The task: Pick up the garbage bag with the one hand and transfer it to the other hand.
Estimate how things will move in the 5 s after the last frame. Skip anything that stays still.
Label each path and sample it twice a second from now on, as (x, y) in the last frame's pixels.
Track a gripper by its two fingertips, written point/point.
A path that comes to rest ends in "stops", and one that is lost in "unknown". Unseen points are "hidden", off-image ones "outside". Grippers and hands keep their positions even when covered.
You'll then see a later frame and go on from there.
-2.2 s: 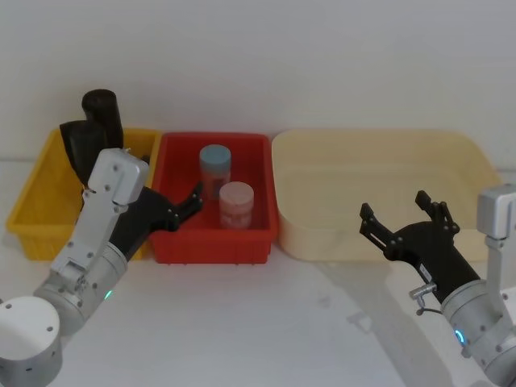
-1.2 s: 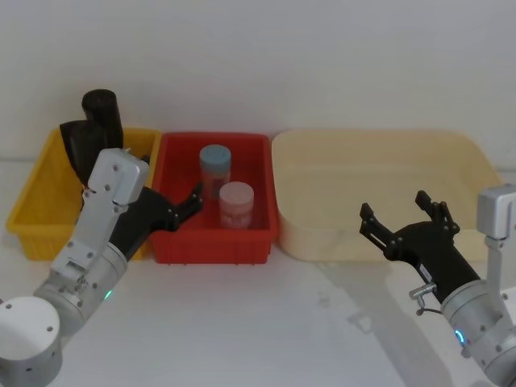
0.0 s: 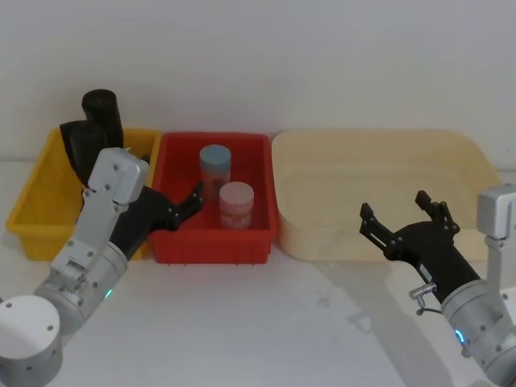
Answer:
robot's left gripper: (152, 156)/(202, 184) (158, 147)/(207, 177) (109, 132)/(163, 160) (28, 135)/(85, 156) (25, 147)/(79, 166) (37, 145)/(88, 162) (47, 140)/(97, 157) (60, 141)/(108, 157) (74, 138)/(121, 154) (93, 135)/(138, 152) (99, 134)/(143, 151)
robot's right gripper: (364, 208)/(417, 195) (354, 204)/(405, 186) (327, 184)/(375, 162) (299, 159)/(343, 136) (289, 155)/(331, 136) (293, 156)/(335, 138) (302, 152)/(344, 134) (310, 146)/(352, 128) (310, 144)/(352, 126) (284, 162)/(322, 139) (246, 184)/(278, 154)

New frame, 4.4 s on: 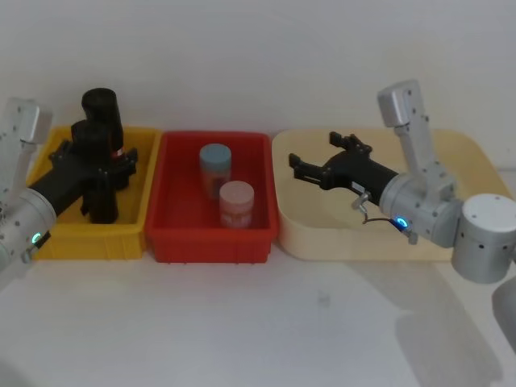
black garbage bag roll: (97, 170) (100, 171) (102, 171) (102, 171) (102, 171) (102, 171) (102, 171) (102, 171) (109, 171) (115, 171) (116, 170)
robot's left gripper: (91, 135)/(136, 152) (98, 134)/(143, 151) (101, 134)/(145, 151) (101, 133)/(145, 150) (101, 133)/(145, 150) (101, 133)/(145, 151) (101, 133)/(145, 151) (101, 133)/(145, 150) (107, 135)/(140, 148) (113, 137)/(134, 146) (113, 137)/(134, 146)
robot's right gripper: (291, 158)/(330, 136) (253, 181)/(286, 152) (230, 190)/(260, 157) (221, 195)/(251, 162) (210, 204)/(238, 171) (209, 205)/(237, 172) (210, 213)/(236, 179) (213, 212)/(233, 185) stops

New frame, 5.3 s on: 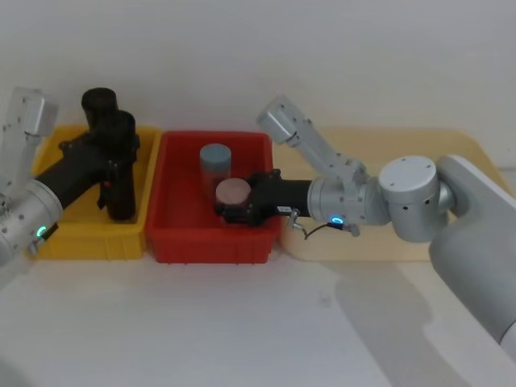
black garbage bag roll: (119, 164) (137, 129) (179, 101) (258, 85) (337, 68) (356, 65) (361, 64) (363, 64) (363, 59) (364, 63) (364, 63)
pink-lidded jar: (233, 203) (263, 170) (302, 157) (352, 172) (403, 187) (406, 182) stops
robot's left gripper: (116, 130)/(137, 139) (125, 90)/(148, 101) (176, 62)/(198, 74) (263, 47)/(283, 58) (340, 30)/(359, 40) (364, 26)/(383, 37) (371, 25)/(389, 36) stops
robot's right gripper: (215, 208)/(232, 185) (229, 175)/(247, 151) (292, 137)/(315, 117) (370, 128)/(395, 113) (400, 130)/(434, 113) (399, 130)/(438, 110) (385, 118)/(423, 98) (366, 112)/(401, 99) (364, 95)/(399, 86) (368, 83)/(404, 71) (357, 96)/(392, 79)

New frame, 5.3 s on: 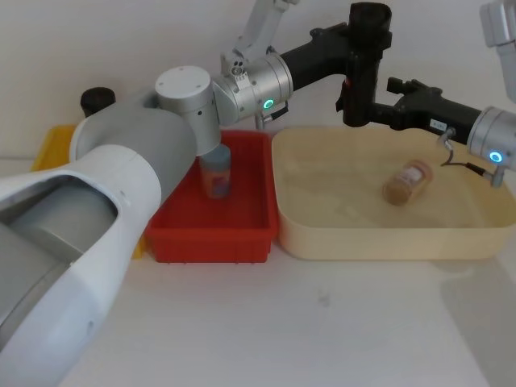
black garbage bag roll: (364, 63) (364, 63) (364, 63) (364, 63) (361, 64) (359, 65) (365, 64) (380, 63) (406, 66) (409, 112) (375, 163)
pink-lidded jar: (407, 182) (407, 182) (407, 182) (407, 182) (407, 182) (407, 182) (407, 182) (407, 182) (407, 182) (417, 187) (432, 198)
robot's left gripper: (373, 25)/(392, 36) (373, 25)/(392, 36) (373, 25)/(392, 36) (373, 25)/(392, 36) (373, 25)/(392, 36) (373, 25)/(392, 36) (371, 24)/(394, 38) (363, 20)/(402, 43) stops
robot's right gripper: (353, 100)/(388, 82) (354, 89)/(390, 73) (346, 84)/(383, 69) (329, 82)/(366, 66) (326, 77)/(354, 65) (327, 75)/(349, 66) (326, 75)/(347, 65) (336, 73)/(357, 64) (376, 75)/(399, 69) (405, 80)/(438, 75) (410, 83)/(453, 78)

